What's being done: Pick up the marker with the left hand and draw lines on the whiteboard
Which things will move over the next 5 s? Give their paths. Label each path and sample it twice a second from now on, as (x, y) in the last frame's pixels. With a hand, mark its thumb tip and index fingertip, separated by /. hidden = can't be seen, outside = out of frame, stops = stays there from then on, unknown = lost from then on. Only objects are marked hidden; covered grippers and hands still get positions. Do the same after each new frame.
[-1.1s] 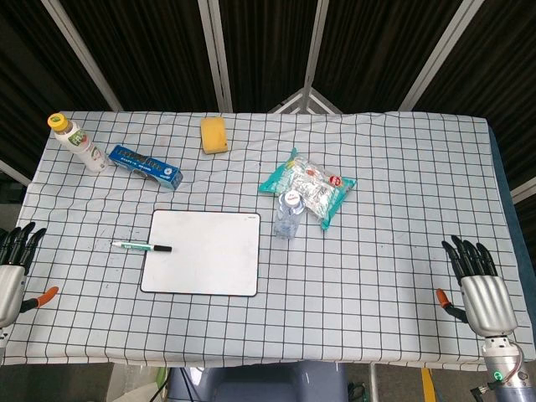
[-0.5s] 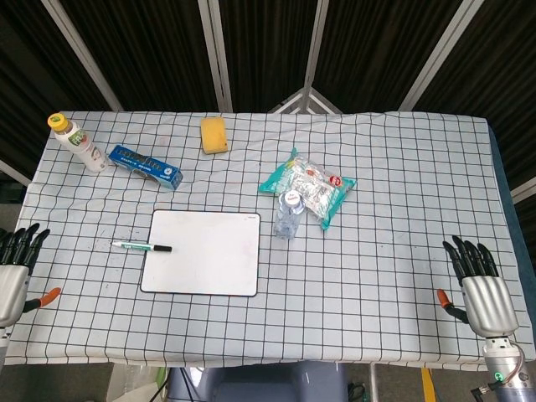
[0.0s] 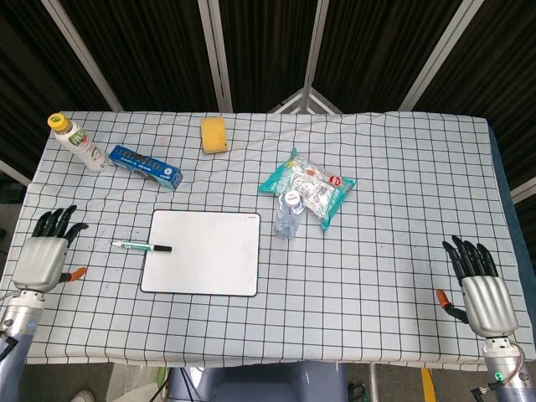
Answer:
green and white marker with black cap: (142, 246) (142, 246) (144, 245) (145, 245) (151, 242) (174, 236) (214, 237) (228, 239) (218, 227) (216, 220) (232, 235)
left robot hand: (85, 269)/(88, 226) (119, 255)/(119, 239) (136, 251)/(138, 238) (144, 250)/(146, 241) (152, 246)/(152, 237) (176, 241)/(175, 233) (214, 242)/(213, 234) (228, 244)/(227, 236) (218, 231)/(217, 224) (215, 224)/(214, 217) (232, 239)/(231, 232)

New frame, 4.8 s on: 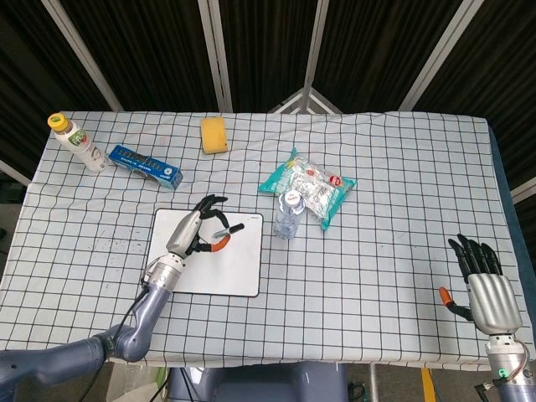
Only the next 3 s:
green and white marker with black cap: (229, 231) (236, 241) (230, 247) (207, 248) (179, 237) (155, 229) (141, 237)
left robot hand: (229, 235)/(227, 228) (236, 245)/(236, 238) (230, 251)/(229, 244) (207, 253)/(206, 245) (179, 242)/(177, 234) (152, 233)/(151, 225) (141, 241)/(140, 232)

